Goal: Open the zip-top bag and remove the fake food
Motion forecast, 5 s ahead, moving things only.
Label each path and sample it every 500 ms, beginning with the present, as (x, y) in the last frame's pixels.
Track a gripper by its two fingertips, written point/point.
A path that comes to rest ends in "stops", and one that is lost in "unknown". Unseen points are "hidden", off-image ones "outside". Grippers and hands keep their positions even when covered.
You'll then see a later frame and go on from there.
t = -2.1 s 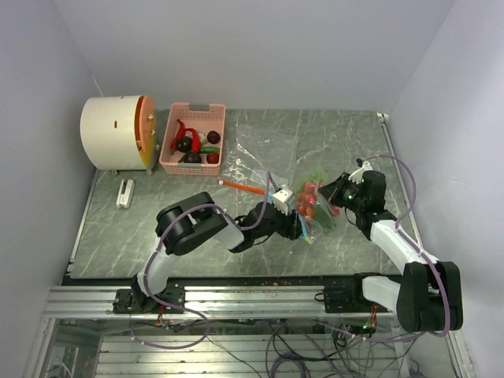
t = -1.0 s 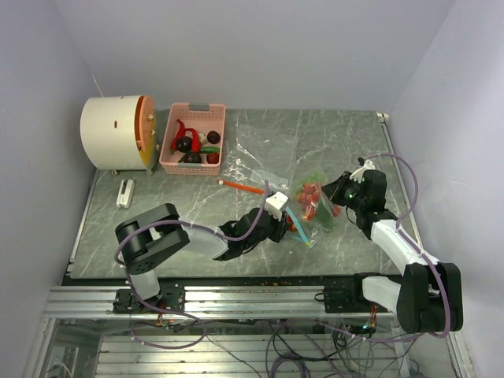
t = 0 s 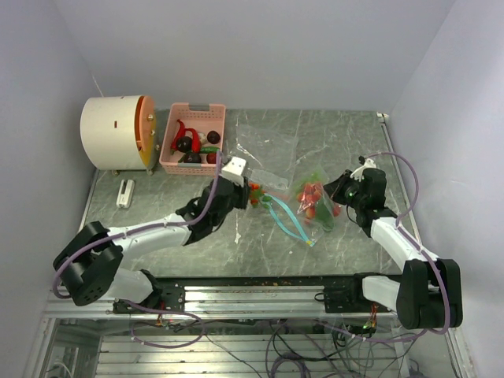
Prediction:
leafy cherry tomato cluster: (256, 194) (233, 171) (211, 149) (190, 128) hidden (188, 123) stops
robot's left gripper: (243, 184)/(249, 186) (199, 128)/(206, 128) (185, 104)/(191, 104) (176, 113)/(194, 112) (186, 122)/(211, 123) (202, 143)/(225, 143) (234, 182)/(254, 185) (265, 219)/(281, 222) (281, 222)/(289, 222) (293, 212)/(300, 212) (299, 204)/(306, 203)
robot's right gripper: (324, 186)/(325, 187) (323, 187)/(324, 188) (321, 187)/(322, 187) (320, 187)/(321, 187) (319, 187)/(319, 187) (317, 188)/(317, 188) (316, 188)/(317, 188) (317, 188)/(317, 188) (317, 188)/(317, 188) (315, 192)/(315, 192) (314, 195)/(315, 195)

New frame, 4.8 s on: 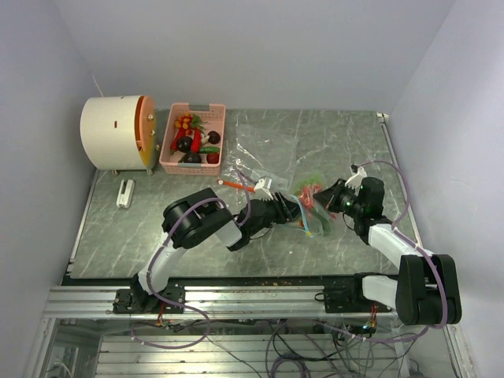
small orange-red tomato sprig: (303, 221) (307, 222) (317, 225) (317, 225) (308, 223) (299, 220) (298, 220) (298, 220) (297, 220) (296, 221) (292, 222)
robot's left gripper: (297, 207)/(304, 206) (299, 205)/(312, 204) (313, 213)/(321, 213) (313, 218)/(314, 218) (292, 211)/(294, 211) (286, 210)/(288, 210) stops
robot's right gripper: (314, 195)/(314, 195) (315, 195)/(316, 195) (316, 196)/(316, 196) (317, 197)/(317, 197) (322, 189)/(323, 189) (319, 188)/(335, 192) (292, 189)/(309, 187) (281, 200)/(292, 197) (276, 210)/(286, 207) (282, 201)/(283, 201) (283, 193)/(284, 193)

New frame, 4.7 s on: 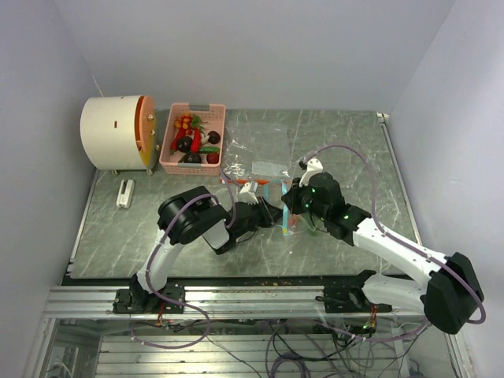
clear bag with blue zipper: (303, 206) (302, 206) (301, 206) (302, 206) (301, 206) (298, 208) (290, 212) (291, 214) (296, 218) (295, 222) (293, 224)
red lychee bunch with leaves: (309, 209) (308, 209) (307, 209) (308, 209) (307, 210) (303, 213) (298, 219) (298, 221) (303, 223) stops
small orange-red tomato sprig: (292, 222) (293, 222) (293, 222) (293, 224) (292, 225) (288, 228) (281, 228) (281, 219) (285, 215) (290, 237) (293, 243)
robot's left gripper: (284, 212)/(286, 212) (283, 211)/(290, 210) (289, 210)/(297, 210) (300, 217)/(305, 217) (299, 220)/(299, 220) (289, 219)/(289, 219) (281, 214)/(281, 214) (280, 206)/(280, 206) (279, 216)/(289, 220) (272, 217)/(289, 224) (284, 222)/(296, 226)
robot's right gripper: (282, 197)/(283, 197) (282, 196)/(283, 196) (279, 197)/(279, 197) (276, 198)/(277, 198) (278, 199)/(278, 199) (281, 198)/(281, 198) (284, 197)/(285, 197) (286, 195)/(291, 194) (286, 193)/(298, 192) stops

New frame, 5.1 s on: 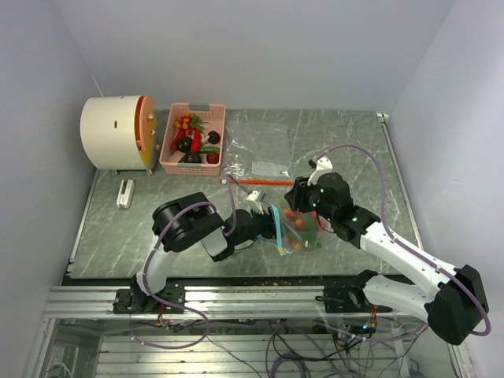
red lychee bunch with leaves: (302, 224) (303, 222) (304, 219) (301, 221) (298, 222) (293, 221) (285, 218) (275, 215) (258, 215) (246, 192) (234, 172)
small orange-red tomato sprig: (293, 243) (296, 244) (296, 245) (295, 251) (294, 253) (291, 249) (285, 241) (279, 230) (268, 229) (267, 222) (269, 224)
robot's left gripper: (285, 224)/(295, 226) (285, 224)/(289, 226) (281, 227)/(288, 229) (286, 235)/(296, 237) (289, 242)/(293, 243) (280, 241)/(285, 242) (273, 231)/(277, 232) (267, 213)/(273, 215) (242, 209)/(250, 211) (232, 188)/(241, 190) (222, 149)/(232, 149)
robot's right gripper: (286, 195)/(296, 193) (296, 192)/(310, 191) (308, 205)/(324, 209) (305, 215)/(306, 215) (304, 213)/(304, 214) (309, 206)/(310, 206) (314, 205)/(315, 205) stops

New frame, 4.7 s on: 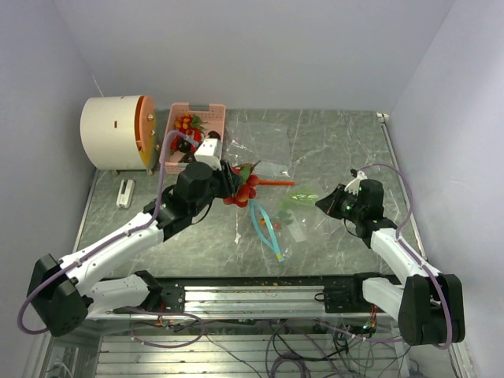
red lychee bunch with leaves: (243, 185) (228, 162) (214, 139) (201, 119) stops
robot's left gripper: (229, 175)/(238, 176) (204, 130)/(214, 129) (184, 114)/(193, 112) (186, 125)/(209, 123) (233, 183)/(242, 185) (254, 218)/(256, 219) (266, 213)/(272, 216) (262, 212)/(274, 218) (257, 218)/(264, 221) (255, 220)/(259, 221) (240, 206)/(244, 207)

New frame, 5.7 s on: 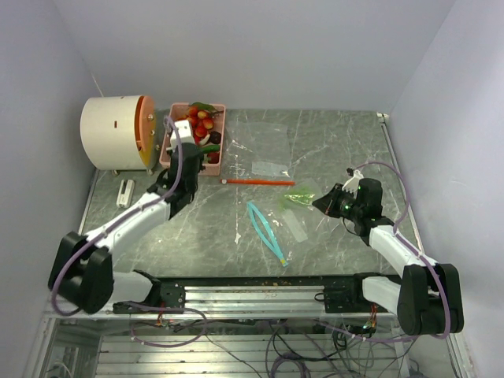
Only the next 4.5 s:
robot's left gripper: (186, 153)/(191, 152) (163, 123)/(187, 116) (222, 174)/(232, 174) (236, 218)/(238, 218) (256, 226)/(258, 225) (272, 214)/(277, 212) (270, 216)/(284, 214) (274, 211)/(279, 210) (278, 209)/(287, 209) (289, 212)/(289, 212)
robot's right gripper: (313, 202)/(314, 203) (314, 203)/(314, 203) (313, 204)/(314, 204) (313, 204)/(313, 204) (309, 204)/(309, 204) (306, 215)/(307, 215) stops

